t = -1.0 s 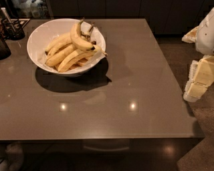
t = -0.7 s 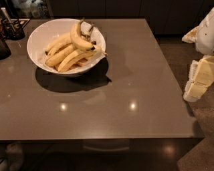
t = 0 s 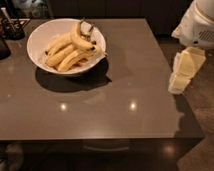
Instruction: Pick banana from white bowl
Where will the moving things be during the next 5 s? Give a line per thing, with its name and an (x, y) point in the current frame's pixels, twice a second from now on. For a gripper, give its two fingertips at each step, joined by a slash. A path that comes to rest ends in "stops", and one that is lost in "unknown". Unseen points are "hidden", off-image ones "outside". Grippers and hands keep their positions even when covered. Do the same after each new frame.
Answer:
robot gripper: (175, 92)/(174, 82) (164, 86)/(163, 76) (158, 84)/(158, 75) (133, 76)/(133, 66) (113, 67)/(114, 57) (97, 63)/(100, 51) (84, 57)/(90, 45) (81, 53)/(88, 41) (79, 50)/(88, 39) (76, 47)/(87, 36) (73, 46)/(84, 35)

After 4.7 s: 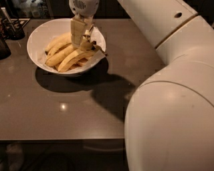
curved yellow banana: (80, 38) (80, 38) (80, 38) (80, 38) (80, 38) (80, 38) (81, 37) (79, 35) (78, 33) (81, 33) (89, 35)
robot gripper: (76, 46)/(87, 36) (71, 46)/(82, 34) (71, 47)/(83, 35) (71, 49)/(85, 36) (73, 49)/(85, 38) (75, 49)/(84, 40) (76, 48)/(84, 39) (77, 45)/(85, 37) (79, 43)/(85, 35) (84, 44)/(88, 36) (92, 48)/(95, 37)

